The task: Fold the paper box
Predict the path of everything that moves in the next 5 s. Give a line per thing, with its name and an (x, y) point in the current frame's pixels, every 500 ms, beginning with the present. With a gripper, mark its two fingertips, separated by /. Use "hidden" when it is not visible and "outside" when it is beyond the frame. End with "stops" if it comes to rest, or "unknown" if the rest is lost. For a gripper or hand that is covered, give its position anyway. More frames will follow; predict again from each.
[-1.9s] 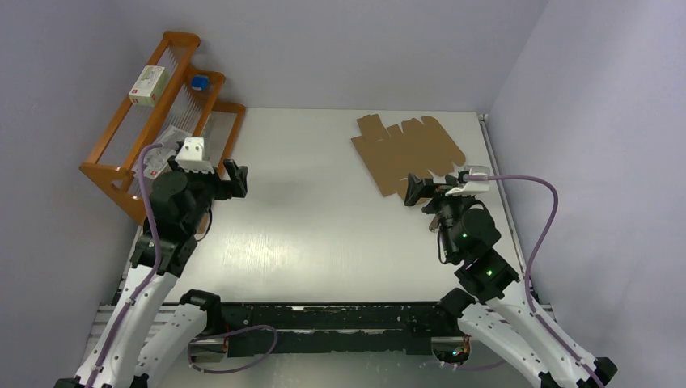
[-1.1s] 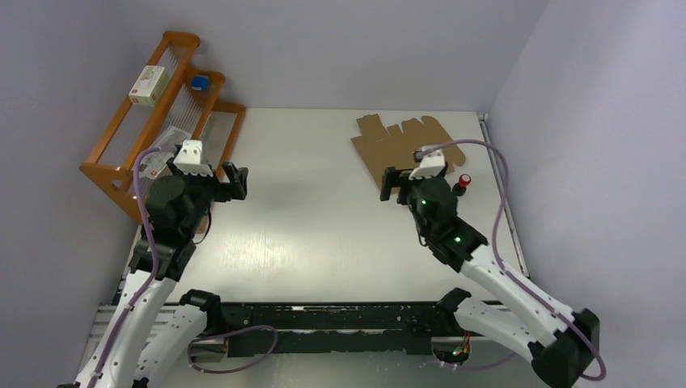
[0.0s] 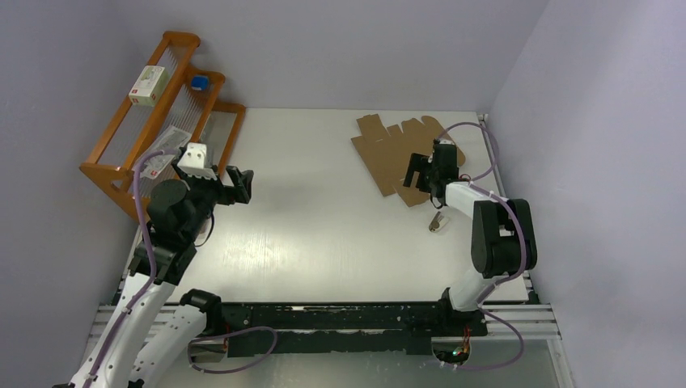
brown cardboard box blank: (408, 156) (408, 156) (395, 156) (389, 155) (389, 155) (389, 155) (389, 155) (388, 158) (385, 178) (384, 184) (384, 185)
robot's left gripper: (217, 165)/(251, 170) (218, 165)/(251, 170) (218, 165)/(251, 170) (218, 165)/(251, 170) (250, 179)/(276, 176) (272, 191)/(295, 186) (276, 192)/(298, 186) (277, 193)/(299, 187) (277, 196)/(299, 190) (282, 200)/(302, 192) (306, 186)/(321, 179)
robot's right gripper: (406, 179)/(431, 185) (404, 183)/(427, 188) (373, 195)/(396, 197) (329, 200)/(352, 197) (372, 184)/(396, 185) (393, 170)/(416, 175) (388, 177)/(409, 182) (378, 185)/(399, 188) (343, 207)/(363, 206) (366, 182)/(389, 182) (394, 173)/(414, 178)

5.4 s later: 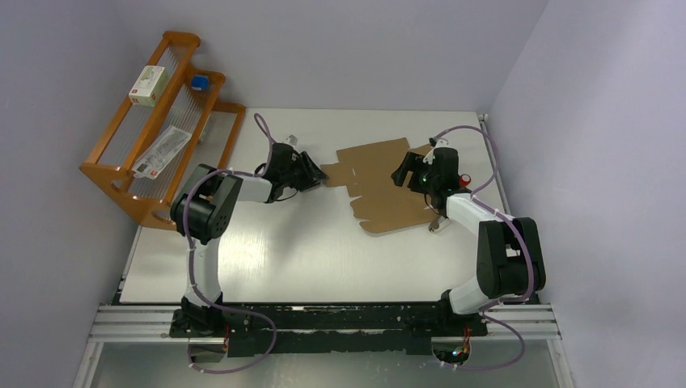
brown cardboard box blank: (384, 185) (370, 187) (352, 196) (346, 207) (345, 211) (345, 211) (345, 212) stops
robot's left gripper: (321, 183)/(329, 178) (327, 180)/(327, 180) (295, 185)/(296, 185) (280, 196)/(288, 194) (278, 168)/(296, 164) (295, 172)/(312, 166) (301, 171)/(317, 166) (305, 172)/(319, 168) (298, 174)/(312, 169) (303, 177)/(312, 173) (310, 179)/(311, 179)
robot's right gripper: (393, 175)/(414, 180) (392, 174)/(411, 179) (386, 182)/(404, 187) (372, 203)/(389, 207) (372, 172)/(391, 175) (375, 170)/(391, 175) (371, 167)/(383, 172) (374, 170)/(376, 171) stops

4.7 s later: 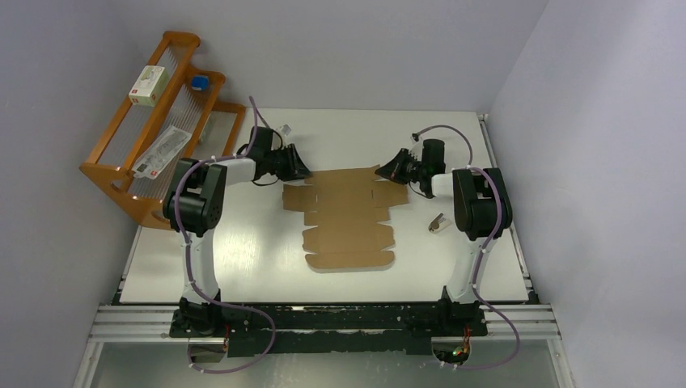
robot's left gripper: (307, 177)/(313, 175) (315, 176)/(315, 176) (319, 173)/(320, 173) (320, 169)/(324, 169) (293, 166)/(310, 164) (290, 205)/(307, 202) (296, 214)/(311, 212) (302, 218)/(313, 216) (309, 219)/(312, 219) (322, 213)/(323, 213) (301, 202)/(314, 203)
robot's right gripper: (376, 172)/(376, 172) (379, 176)/(379, 176) (373, 173)/(373, 173) (372, 172)/(374, 172) (379, 167)/(391, 169) (382, 198)/(396, 201) (379, 208)/(390, 213) (379, 211)/(384, 213) (381, 210)/(382, 211) (374, 206)/(375, 206) (375, 198)/(383, 198)

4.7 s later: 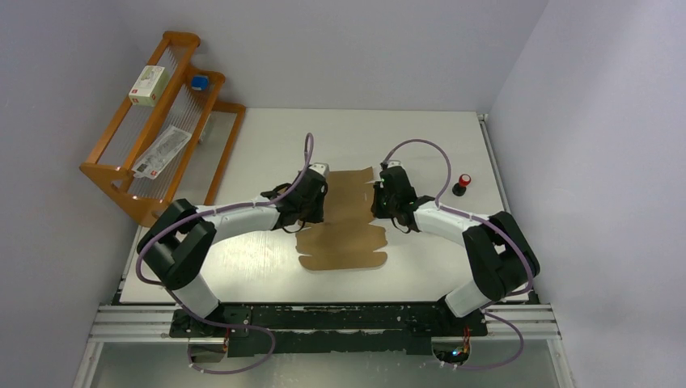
robot's left gripper: (319, 213)/(322, 214) (280, 187)/(300, 186) (263, 187)/(284, 182) (266, 200)/(283, 195) (281, 197)/(283, 196) (292, 189)/(293, 189) (310, 185)/(311, 185) (297, 183)/(299, 183) (293, 188)/(294, 189) (291, 186)/(292, 186) (293, 175)/(295, 175)
robot's right gripper: (372, 208)/(375, 208) (392, 185)/(403, 187) (395, 185)/(405, 189) (391, 189)/(397, 192) (393, 190)/(393, 190) (388, 179)/(389, 179) (375, 180)/(376, 180) (381, 183)/(383, 183) (385, 188)/(387, 188) (381, 168)/(397, 166) (355, 156)/(370, 148)

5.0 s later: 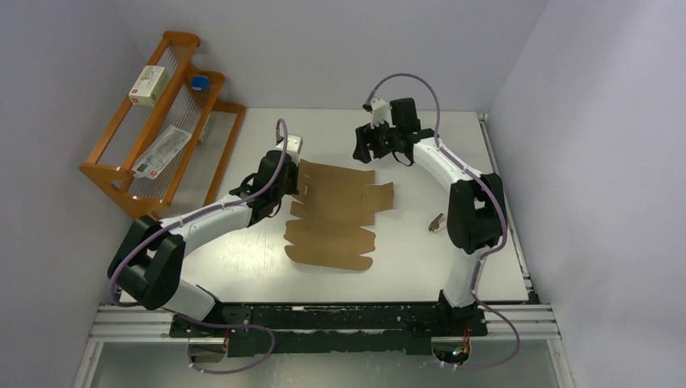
robot's left gripper: (294, 175)/(295, 175) (295, 175)/(296, 175) (295, 175)/(296, 175) (282, 175)/(285, 176) (278, 180)/(289, 180) (288, 183)/(297, 183) (292, 179)/(301, 178) (285, 178)/(295, 176) (284, 158)/(293, 157) (297, 165)/(303, 165) (295, 181)/(301, 180)
robot's right gripper: (354, 156)/(368, 148) (342, 166)/(351, 155) (341, 178)/(344, 172) (346, 176)/(346, 176) (348, 167)/(348, 166) (347, 172)/(347, 172) (345, 178)/(345, 177) (345, 176)/(345, 176) (342, 179)/(342, 178) (339, 176)/(339, 176) (337, 186)/(337, 186)

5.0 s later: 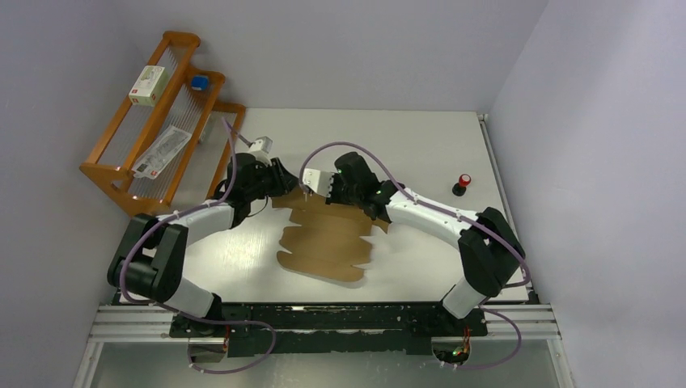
robot's left gripper: (294, 181)/(300, 180) (283, 194)/(292, 193) (291, 207)/(301, 206) (303, 206)/(309, 206) (305, 200)/(311, 201) (265, 174)/(278, 172) (272, 180)/(285, 181) (282, 179)/(289, 180) (286, 180)/(291, 182) (286, 171)/(293, 173) (297, 180)/(297, 180)
robot's right gripper: (337, 186)/(337, 186) (342, 182)/(342, 182) (342, 185)/(342, 185) (341, 186)/(341, 186) (343, 185)/(343, 185) (343, 182)/(343, 182) (343, 183)/(343, 182) (345, 182)/(345, 182) (350, 191)/(350, 191) stops

